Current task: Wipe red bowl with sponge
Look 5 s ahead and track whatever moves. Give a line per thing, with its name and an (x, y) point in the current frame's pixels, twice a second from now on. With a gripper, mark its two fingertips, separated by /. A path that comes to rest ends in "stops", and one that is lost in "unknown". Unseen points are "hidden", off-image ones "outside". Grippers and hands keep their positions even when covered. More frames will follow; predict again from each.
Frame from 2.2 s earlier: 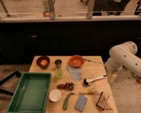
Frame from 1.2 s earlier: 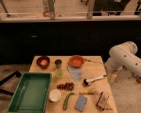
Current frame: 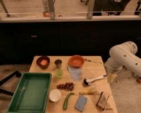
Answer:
robot's right gripper: (109, 82)/(105, 66) (109, 82)/(102, 67) (107, 87)/(97, 72) (103, 93)/(91, 78) (101, 95)/(89, 82) (101, 95)/(88, 82) (101, 96)/(87, 84) (95, 100)/(80, 88) (94, 103)/(79, 92) (93, 107)/(78, 98) (89, 109)/(74, 100)

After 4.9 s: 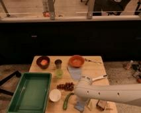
blue sponge: (81, 103) (81, 103) (81, 103) (81, 103) (81, 103) (80, 104) (80, 103) (79, 100) (78, 92) (73, 85) (71, 82)
robot's right gripper: (90, 109)/(75, 100) (87, 109)/(71, 101) (85, 107)/(70, 100) (87, 105)/(72, 97) (87, 105)/(74, 99) (82, 103)/(78, 101) (80, 101)/(79, 101) (80, 97)/(79, 97) (79, 89)/(78, 89) (73, 83)/(72, 82) (72, 79)/(71, 79)

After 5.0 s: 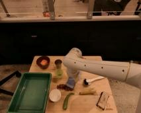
blue sponge: (71, 82) (71, 82) (71, 80) (72, 76) (73, 71) (74, 68) (75, 65) (75, 65) (75, 63) (76, 60) (76, 61)
robot's right gripper: (72, 79)/(71, 79) (72, 80)/(71, 79) (73, 78)/(72, 77) (73, 74)/(72, 74) (75, 70)/(74, 70) (76, 66)/(75, 66) (77, 65)/(76, 64) (77, 64)/(76, 63) (77, 64)/(77, 63) (77, 60)/(76, 60) (73, 60)/(73, 60)

